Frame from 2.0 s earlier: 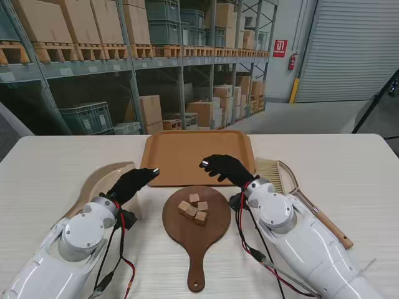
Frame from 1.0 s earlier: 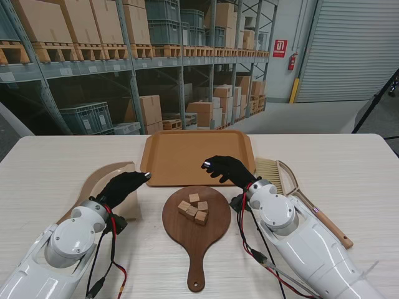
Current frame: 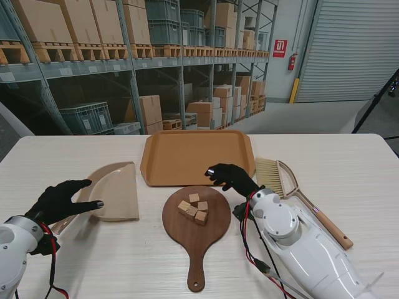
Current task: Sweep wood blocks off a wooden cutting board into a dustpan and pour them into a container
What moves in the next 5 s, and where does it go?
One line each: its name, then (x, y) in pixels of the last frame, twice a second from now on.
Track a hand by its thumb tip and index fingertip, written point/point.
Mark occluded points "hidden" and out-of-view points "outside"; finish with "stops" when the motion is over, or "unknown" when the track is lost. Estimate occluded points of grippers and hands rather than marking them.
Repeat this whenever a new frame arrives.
beige dustpan: (107, 194) (107, 194) (107, 194) (107, 194) (107, 194) (110, 200) (108, 201) (97, 207) (100, 201) (115, 209) (124, 221)
left robot hand: (102, 204)/(90, 182) (85, 218)/(71, 193) (81, 224)/(67, 200) (84, 226)/(71, 204) (84, 225)/(72, 206) (82, 217)/(73, 204) (80, 216)/(69, 206) (69, 225)/(55, 216) (71, 225)/(54, 217) (85, 231)/(69, 221) (96, 238)/(82, 228)
right robot hand: (209, 171)/(206, 175) (209, 172)/(206, 176) (209, 173)/(206, 177) (208, 174)/(205, 178) (208, 175)/(205, 179) (208, 176)/(204, 180) (208, 178)/(204, 181) (210, 179)/(207, 184) (220, 180)/(218, 185) (232, 178)/(230, 183) (239, 178)/(238, 184)

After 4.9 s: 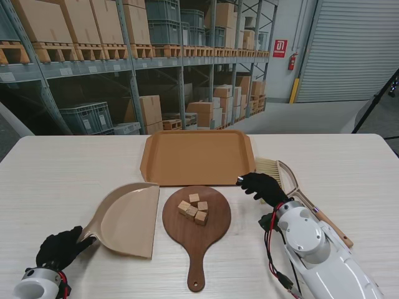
beige dustpan: (123, 221) (128, 221) (132, 221) stops
left robot hand: (95, 239)/(80, 229) (100, 237)/(88, 227) (105, 238)/(92, 227) (108, 238)/(95, 227) stops
right robot hand: (239, 178)/(237, 184) (243, 179)/(241, 185) (254, 181)/(255, 184) (271, 187)/(274, 186) (298, 200)/(304, 191) (314, 212)/(322, 200) (316, 220)/(324, 209) (320, 224)/(324, 212) (324, 223)/(327, 212) (322, 221)/(325, 208) (320, 220)/(325, 207)

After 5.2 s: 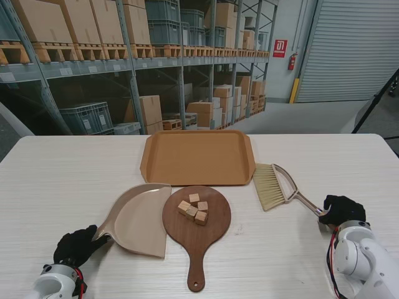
right robot hand: (320, 220)/(326, 208) (318, 218)/(323, 208) (320, 218)/(323, 208) (322, 221)/(327, 211) (322, 221)/(327, 211) (322, 221)/(327, 210) (323, 222)/(326, 210) (327, 227)/(329, 210) stops

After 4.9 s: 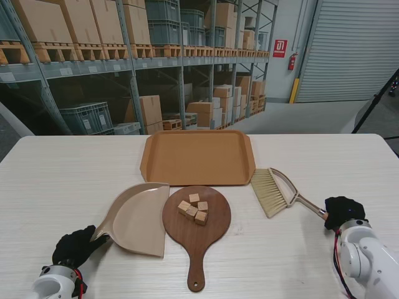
hand brush with wooden handle: (289, 199) (290, 200) (290, 200) (288, 200) (289, 199) (288, 197) (289, 194) (284, 185) (269, 176) (256, 190) (246, 201)
right robot hand: (325, 225)/(327, 209) (325, 226)/(328, 211) (324, 227)/(327, 212) (321, 228)/(326, 213) (324, 225)/(326, 210) (324, 222)/(327, 207) (324, 218)/(329, 204) (322, 212)/(326, 198) (310, 206)/(314, 192) (301, 214)/(303, 200) (294, 219)/(294, 204)

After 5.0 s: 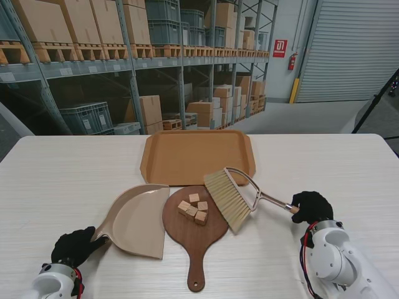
beige dustpan: (133, 222) (134, 223) (134, 225) (133, 229) (132, 231) stops
hand brush with wooden handle: (246, 201) (240, 200) (227, 198) (221, 196) (224, 199) (228, 202) (216, 203) (212, 202) (221, 207) (222, 211) (208, 214)
small wood block: (195, 199) (195, 199) (190, 201) (185, 203) (183, 204) (183, 204) (181, 205) (177, 207) (177, 207) (177, 207) (171, 209)
small wood block: (203, 207) (203, 207) (196, 210) (192, 213) (190, 214) (190, 214) (187, 216) (183, 219) (183, 219) (183, 219) (176, 222)
small wood block: (184, 207) (184, 207) (182, 208) (179, 211) (177, 212) (177, 212) (175, 213) (170, 216) (170, 216) (170, 216) (165, 219)
small wood block: (191, 212) (191, 212) (187, 217) (183, 220) (182, 221) (182, 221) (179, 223) (175, 226) (175, 226) (175, 226) (169, 230)
small wood block: (201, 217) (201, 217) (200, 220) (197, 224) (196, 225) (196, 225) (193, 227) (188, 230) (188, 230) (188, 230) (181, 234)
left robot hand: (107, 239)/(94, 229) (108, 240)/(95, 229) (108, 241)/(95, 231) (107, 246)/(93, 235) (105, 250)/(93, 237) (105, 251)/(92, 238) (106, 252)/(94, 238) stops
right robot hand: (294, 219)/(294, 204) (285, 218)/(286, 204) (271, 216)/(271, 202) (266, 213)/(266, 199) (269, 215)/(270, 200) (271, 221)/(271, 206) (260, 221)/(260, 206) (257, 218)/(257, 204) (268, 224)/(267, 209) (269, 229)/(267, 213) (255, 233)/(253, 217)

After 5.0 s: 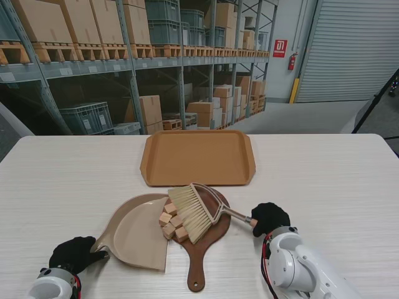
hand brush with wooden handle: (208, 214) (174, 237) (176, 232) (190, 216) (194, 226) (199, 253) (202, 264) (203, 272) (200, 267) (194, 258) (182, 252)
small wood block: (171, 209) (122, 233) (118, 234) (115, 235) stops
small wood block: (176, 222) (137, 250) (137, 254) (132, 256) stops
small wood block: (165, 219) (126, 240) (123, 241) (119, 243) stops
small wood block: (169, 230) (125, 252) (125, 252) (121, 253) stops
small wood block: (181, 234) (168, 277) (165, 280) (165, 280) (165, 280) (165, 280) hidden hidden hidden hidden hidden
right robot hand: (255, 233)/(253, 217) (231, 239)/(224, 224) (234, 236)/(228, 221) (251, 223)/(244, 207) (258, 224)/(249, 210) (261, 234)/(249, 221) (262, 238)/(247, 226) (262, 240)/(247, 229) (260, 238)/(245, 227) (253, 235)/(240, 223) (242, 234)/(230, 221)

